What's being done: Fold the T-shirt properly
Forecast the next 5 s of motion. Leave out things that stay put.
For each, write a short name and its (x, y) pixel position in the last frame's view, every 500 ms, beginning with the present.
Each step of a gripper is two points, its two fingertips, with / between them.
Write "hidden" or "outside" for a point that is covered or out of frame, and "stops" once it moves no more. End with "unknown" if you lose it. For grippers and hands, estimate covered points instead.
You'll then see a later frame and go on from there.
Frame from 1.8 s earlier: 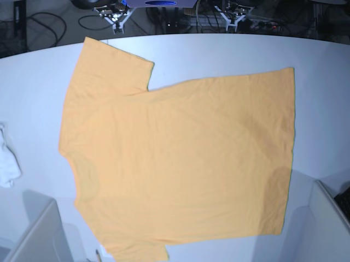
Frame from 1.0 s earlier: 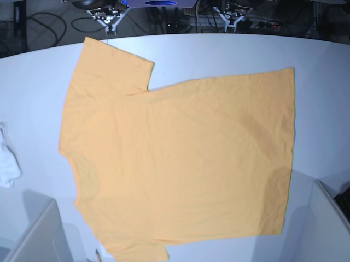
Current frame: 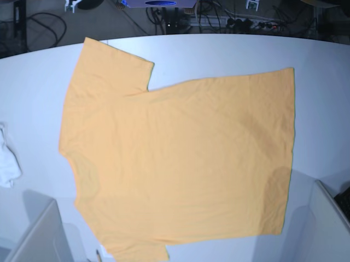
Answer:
robot's left gripper: outside (295, 10)/(295, 10) (302, 42)/(302, 42) (302, 50)/(302, 50) (312, 47)/(288, 53) (318, 55)/(301, 66) (315, 62)/(299, 73) (300, 65)/(288, 78) (291, 77)/(280, 90) (284, 79)/(274, 93) (280, 83)/(275, 90)
robot's right gripper: outside (39, 26)/(39, 26) (20, 89)/(20, 89) (51, 102)/(35, 99) (70, 91)/(58, 85) (79, 91)/(68, 84) (83, 92)/(73, 86) (80, 85)/(80, 85) stops

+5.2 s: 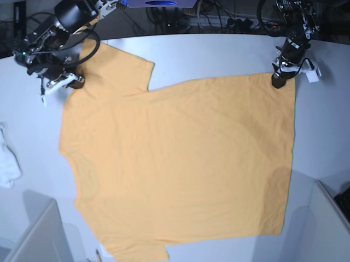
orange T-shirt: (171, 154) (169, 148) (167, 143) (165, 137) (166, 146) (166, 148) (166, 152) (166, 155) (167, 156) stops
robot's left gripper: (275, 83)/(274, 83) (282, 72)/(282, 72) (284, 75)/(284, 75) (279, 92)/(279, 92) (281, 100)/(280, 100) (282, 110)/(281, 110) (283, 116)/(283, 116) (283, 122)/(283, 123) (280, 125)/(280, 125) (281, 132)/(281, 132) (283, 135)/(282, 135)
robot's right gripper: (80, 85)/(80, 85) (70, 62)/(70, 62) (61, 64)/(61, 64) (62, 84)/(61, 84) (67, 110)/(67, 110) (77, 123)/(76, 123) (73, 137)/(73, 137) (79, 146)/(78, 146) (84, 155)/(84, 155) (88, 168)/(88, 168) (88, 168)/(88, 168)

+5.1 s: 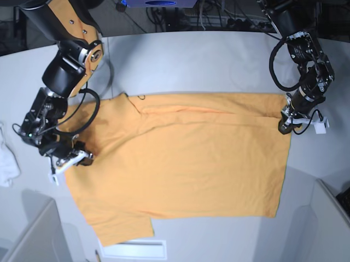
orange T-shirt: (168, 158) (168, 159) (168, 159) (168, 159) (168, 159) (168, 159) (168, 159) (168, 159) (167, 160) (166, 158) (168, 136)
robot's left gripper: (282, 134)/(282, 134) (282, 134)/(282, 135) (282, 134)/(282, 135) (302, 127)/(290, 142) (294, 97)/(284, 112) (299, 87)/(287, 101) (295, 93)/(285, 108) (288, 102)/(284, 111) (294, 113)/(294, 114) (296, 100)/(295, 100) (292, 80)/(292, 80)
robot's right gripper: (88, 166)/(88, 166) (80, 167)/(79, 167) (80, 169)/(79, 168) (50, 150)/(43, 144) (38, 116)/(32, 109) (59, 110)/(53, 99) (64, 124)/(60, 112) (63, 124)/(60, 113) (57, 116)/(56, 115) (47, 111)/(47, 110) (56, 82)/(55, 81)

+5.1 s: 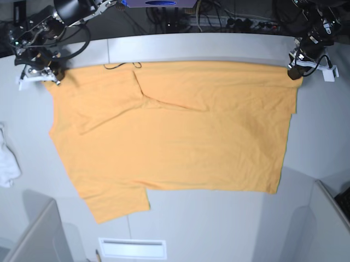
orange T-shirt: (168, 132) (167, 120) (167, 113) (167, 111) stops
robot's left gripper: (292, 78)/(291, 79) (292, 61)/(292, 62) (293, 56)/(292, 56) (298, 53)/(290, 58) (331, 70)/(317, 79) (305, 113)/(305, 113) (309, 104)/(309, 104) (321, 97)/(321, 97) (317, 111)/(314, 112) (316, 158)/(293, 167) (290, 168)/(268, 177)
robot's right gripper: (55, 81)/(55, 81) (52, 69)/(52, 69) (53, 62)/(52, 61) (55, 65)/(48, 55) (33, 103)/(25, 94) (60, 181)/(52, 174) (69, 184)/(58, 174) (81, 181)/(68, 173) (79, 174)/(79, 174) stops

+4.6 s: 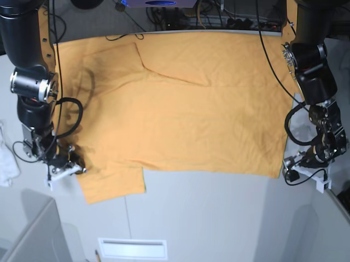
orange T-shirt: (167, 109) (167, 109) (167, 109) (167, 108) (168, 105) (168, 102) (169, 97) (169, 91) (168, 85) (169, 83) (170, 79)
robot's left gripper: (309, 166)/(286, 176) (288, 170)/(265, 178) (271, 171)/(263, 174) (266, 165)/(265, 165) (272, 167)/(271, 167) (280, 165)/(279, 165) (284, 156)/(283, 156) (284, 143)/(283, 143) (281, 117)/(280, 117) (288, 110)/(287, 110) (290, 100)/(289, 100)
robot's right gripper: (79, 173)/(79, 173) (79, 173)/(78, 173) (79, 173)/(78, 173) (75, 175)/(75, 175) (70, 174)/(69, 174) (72, 170)/(71, 170) (60, 166)/(60, 166) (54, 154)/(54, 154) (51, 141)/(51, 141) (53, 130)/(52, 130) (49, 127)/(49, 127)

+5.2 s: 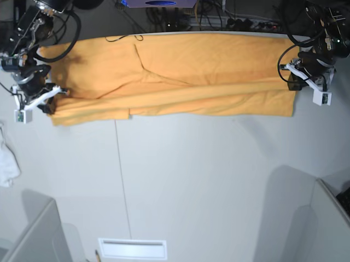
orange T-shirt: (171, 77) (171, 76) (173, 76) (176, 71) (177, 71) (177, 71) (177, 71) (176, 81) (176, 103) (179, 111) (183, 109)
robot's left gripper: (290, 88)/(289, 88) (289, 82)/(288, 82) (289, 82)/(288, 82) (294, 75)/(293, 75) (294, 75)/(293, 75) (296, 77)/(292, 77) (307, 80)/(282, 79) (284, 83)/(284, 83) (280, 113)/(280, 113) (290, 120)/(290, 120) (323, 123)/(323, 123)
robot's right gripper: (49, 117)/(49, 116) (50, 102)/(49, 102) (59, 83)/(59, 82) (62, 72)/(62, 72) (64, 62)/(64, 62) (66, 61)/(65, 61) (53, 71)/(45, 69) (79, 70)/(79, 70) (75, 110)/(74, 110) (62, 121)/(62, 121) (60, 122)/(60, 122)

